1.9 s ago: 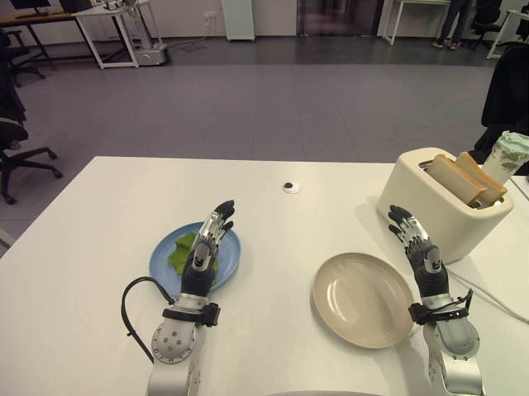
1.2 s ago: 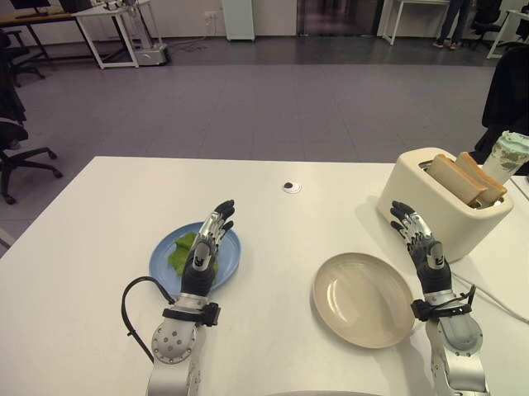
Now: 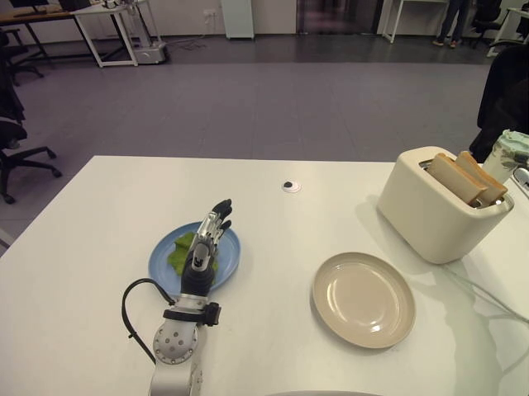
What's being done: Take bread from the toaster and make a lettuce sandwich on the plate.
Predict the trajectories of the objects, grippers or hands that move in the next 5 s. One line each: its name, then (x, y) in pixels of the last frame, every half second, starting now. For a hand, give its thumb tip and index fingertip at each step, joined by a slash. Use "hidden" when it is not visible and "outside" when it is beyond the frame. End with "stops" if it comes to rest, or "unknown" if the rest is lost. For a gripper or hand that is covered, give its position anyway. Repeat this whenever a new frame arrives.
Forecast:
slice of bread: (477, 185) (477, 185) (469, 181) (460, 189) (450, 197) (431, 218) (396, 257) (360, 296) stops
green lettuce leaf: (195, 259) (195, 259) (195, 259) (195, 259) (195, 259) (195, 259) (195, 259) (195, 259) (196, 259) (217, 254) (253, 245)
left robot hand: (198, 263)/(229, 200) (194, 262)/(226, 200) (193, 264)/(224, 201) (188, 257)/(218, 191) (184, 251)/(213, 180) (186, 245)/(207, 178) (197, 240)/(202, 190) (209, 236)/(197, 202) (210, 256)/(194, 225) (226, 256)/(217, 223) (252, 243)/(258, 205)
right robot hand: (517, 172)/(515, 157) (493, 196)/(502, 182) (479, 189)/(481, 170) (479, 188)/(468, 164) (479, 188)/(454, 158) (475, 191)/(437, 164) (463, 201)/(415, 189) (452, 211)/(393, 214) (475, 198)/(406, 191) (490, 189)/(414, 178) (500, 182)/(418, 170)

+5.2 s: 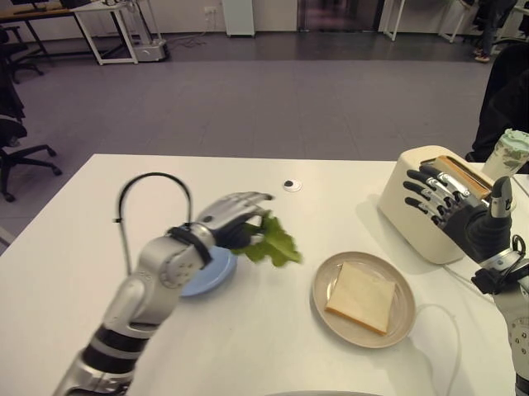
slice of bread: (360, 298) (356, 299) (353, 300) (353, 300) (352, 301) (350, 302) (348, 303) (345, 300) (341, 291) (337, 282) (329, 254)
slice of bread: (456, 187) (456, 187) (457, 186) (464, 173) (456, 175) (415, 221) (373, 268) (346, 292) (343, 285) (339, 277) (330, 249)
green lettuce leaf: (267, 242) (326, 276) (360, 297) (358, 297) (357, 298) (354, 299) (351, 301) (348, 299) (345, 291) (342, 283) (335, 255)
beige plate: (364, 299) (361, 298) (358, 297) (357, 297) (356, 298) (353, 299) (350, 300) (347, 298) (343, 290) (340, 283) (331, 255)
left robot hand: (263, 238)/(274, 197) (322, 267)/(334, 235) (371, 280)/(375, 249) (379, 264)/(372, 225) (360, 264)/(356, 219) (359, 290)/(362, 236) (358, 316)/(368, 254) (353, 334)/(366, 272) (340, 340)/(352, 294) (327, 345)/(339, 315) (323, 318)/(327, 297)
right robot hand: (503, 180)/(420, 167) (504, 163)/(475, 136) (490, 170)/(496, 140) (479, 182)/(489, 160) (486, 171)/(487, 147) (460, 196)/(444, 172) (433, 220)/(400, 196) (411, 250)/(373, 226) (397, 286)/(369, 264) (382, 323)/(366, 302) (359, 311)/(355, 290)

